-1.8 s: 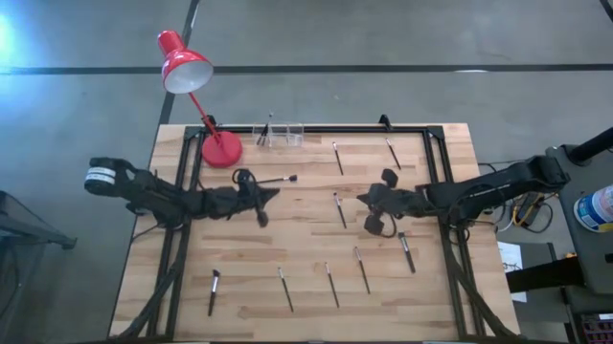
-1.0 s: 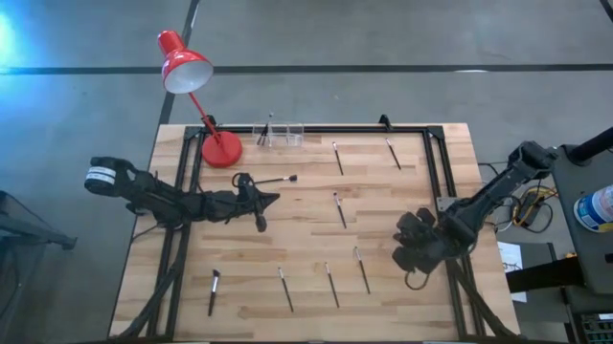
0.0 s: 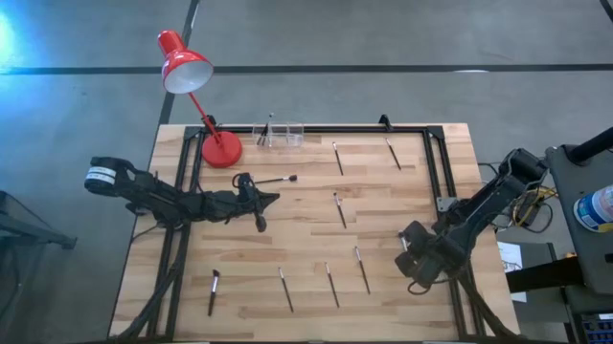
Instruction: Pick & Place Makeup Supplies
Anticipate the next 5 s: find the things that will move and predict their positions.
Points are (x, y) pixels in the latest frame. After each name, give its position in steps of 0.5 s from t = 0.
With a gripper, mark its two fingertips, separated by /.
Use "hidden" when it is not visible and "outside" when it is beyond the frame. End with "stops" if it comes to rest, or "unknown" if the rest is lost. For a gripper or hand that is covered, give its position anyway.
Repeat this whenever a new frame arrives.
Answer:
thin black makeup brush: (362, 270) (362, 270) (362, 270) (362, 270) (362, 270) (362, 270) (362, 270) (362, 266) (363, 254) (363, 242) (353, 226)
robot's right gripper: (411, 248)/(413, 246) (404, 245)/(412, 240) (392, 250)/(400, 245) (386, 251)/(395, 245) (372, 255)/(385, 247) (354, 252)/(364, 242) (353, 255)/(360, 248) (352, 250)/(355, 247) (353, 247)/(353, 246) (352, 234)/(352, 234) (340, 217)/(340, 217)

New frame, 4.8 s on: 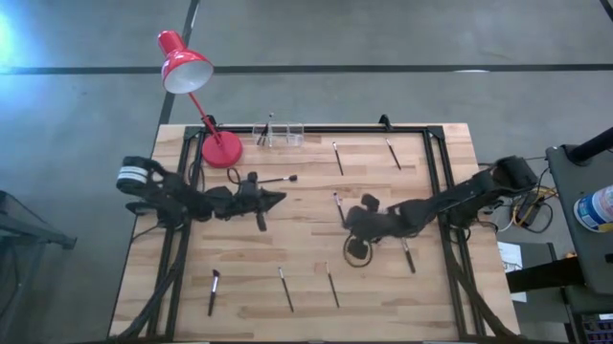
thin black makeup brush: (357, 231) (348, 217) (339, 210) (330, 213) (321, 215) (316, 212) (300, 187) hidden (265, 127) stops
robot's left gripper: (286, 195)/(286, 195) (297, 195)/(297, 195) (315, 209)/(315, 216) (321, 214)/(322, 221) (325, 213)/(325, 220) (324, 215)/(324, 216) (304, 188)/(305, 189) (272, 129)/(273, 129) (265, 111)/(266, 112) (266, 108)/(266, 108) (262, 115)/(265, 117)
robot's right gripper: (343, 226)/(343, 226) (340, 205)/(340, 204) (339, 205)/(339, 205) (331, 208)/(331, 207) (318, 213)/(318, 213) (316, 211)/(316, 210) (328, 198)/(330, 191) (332, 186)/(332, 186) stops

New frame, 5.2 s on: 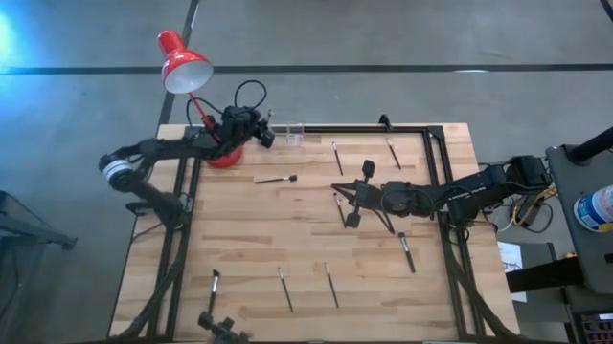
thin black makeup brush: (285, 290) (285, 290) (285, 290) (285, 290) (285, 290) (285, 290) (285, 290) (295, 283) (296, 275) (298, 269) (299, 266)
robot's left gripper: (260, 118)/(264, 120) (255, 158)/(255, 158) (259, 209)/(259, 209) (275, 252)/(275, 254) (281, 269)/(280, 274) (280, 268)/(279, 273) (281, 270)/(279, 275) (281, 270)/(279, 275) (276, 268)/(276, 269) (281, 266)/(281, 266) (281, 262)/(281, 262)
robot's right gripper: (331, 186)/(331, 186) (331, 186)/(331, 186) (332, 186)/(332, 186) (332, 187)/(332, 187) (332, 187)/(332, 187) (332, 187)/(332, 187) (332, 187)/(332, 187) (332, 187)/(332, 187) (332, 189)/(332, 189) (328, 217)/(328, 216) (317, 259)/(316, 251)

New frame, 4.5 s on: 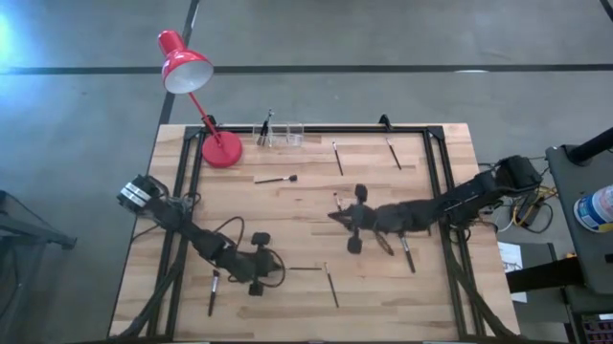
thin black makeup brush: (298, 269) (299, 266) (301, 264) (302, 262) (302, 262) (302, 262) (302, 262) (302, 262) (302, 262) (304, 261) (308, 249)
robot's left gripper: (281, 266)/(281, 266) (281, 262)/(281, 262) (281, 262)/(281, 262) (281, 262)/(281, 262) (281, 262)/(281, 262) (281, 262)/(281, 262) (281, 262)/(281, 262) (281, 262)/(281, 262) (281, 263)/(281, 263) (281, 263)/(281, 264) (277, 251)/(277, 257)
robot's right gripper: (328, 217)/(328, 216) (317, 259)/(316, 251) (314, 265)/(313, 257) (315, 263)/(315, 258) (316, 262)/(316, 259) (316, 263)/(316, 259) (314, 265)/(315, 256) (311, 269)/(311, 262) (305, 268)/(305, 265) (307, 265)/(307, 265) (312, 252)/(312, 252)

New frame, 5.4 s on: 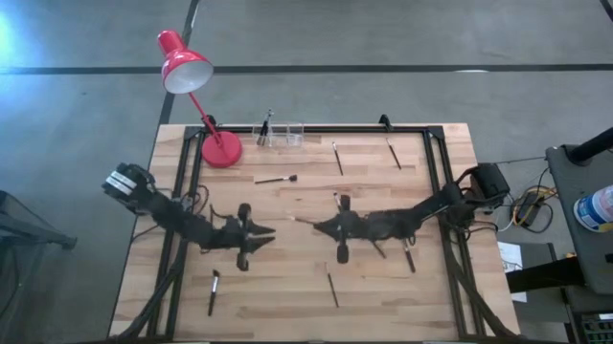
thin black makeup brush: (311, 223) (302, 215) (303, 218) (303, 220) (304, 222) (305, 216) (291, 161) (279, 139) (274, 131) stops
robot's left gripper: (276, 232)/(276, 237) (289, 220)/(289, 226) (289, 212)/(289, 218) (291, 215)/(291, 222) (293, 213)/(293, 219) (291, 207)/(291, 208) (289, 156)/(289, 157) (284, 117)/(284, 117) (278, 112)/(278, 112) (275, 121)/(276, 121) (276, 124)/(277, 124)
robot's right gripper: (313, 225)/(313, 225) (307, 217)/(307, 217) (307, 222)/(307, 222) (306, 223)/(306, 223) (306, 225)/(306, 225) (305, 225)/(305, 220) (311, 217)/(312, 213) (320, 218)/(320, 218) stops

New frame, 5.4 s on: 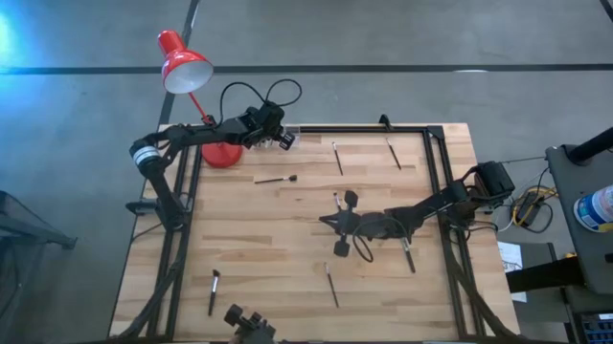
robot's left gripper: (276, 125)/(278, 126) (274, 122)/(277, 124) (289, 142)/(289, 142) (283, 142)/(283, 142) (284, 139)/(284, 139) (276, 161)/(276, 161) (277, 199)/(277, 199) (287, 202)/(287, 202) stops
robot's right gripper: (319, 219)/(319, 219) (319, 219)/(319, 219) (319, 219)/(319, 219) (319, 219)/(319, 219) (319, 219)/(319, 219) (320, 220)/(320, 220) (321, 222)/(321, 222) (334, 206)/(335, 206) (335, 196)/(340, 191) (330, 197)/(335, 193) (331, 195)/(331, 194)

